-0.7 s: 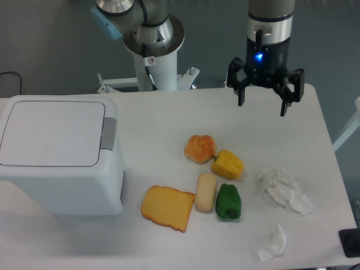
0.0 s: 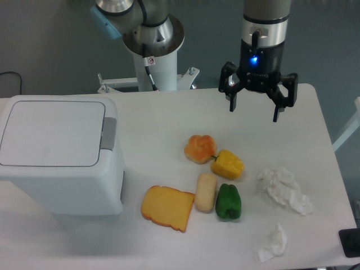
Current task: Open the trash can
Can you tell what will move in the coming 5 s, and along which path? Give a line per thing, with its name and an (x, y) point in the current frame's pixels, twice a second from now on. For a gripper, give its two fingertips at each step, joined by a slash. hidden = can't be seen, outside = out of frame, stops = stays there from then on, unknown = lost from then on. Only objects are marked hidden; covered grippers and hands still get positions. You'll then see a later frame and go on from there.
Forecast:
gripper: (274, 119)/(235, 109) (267, 123)/(225, 115) (249, 129)/(207, 125) (221, 132)/(180, 131) (186, 137)/(146, 134) (169, 140)/(129, 136) (161, 140)/(122, 136) (156, 141)/(117, 136) stops

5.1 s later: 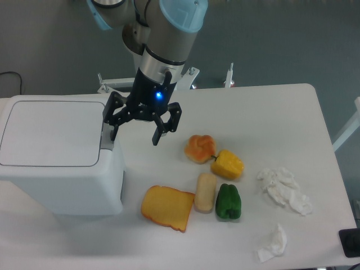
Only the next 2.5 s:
white trash can lid: (53, 133) (10, 118) stops
gripper: (154, 142)/(115, 137) (153, 142)/(115, 137) (153, 141)/(115, 136) (157, 143)/(117, 138) (179, 142)/(138, 134) (207, 139)/(168, 130)

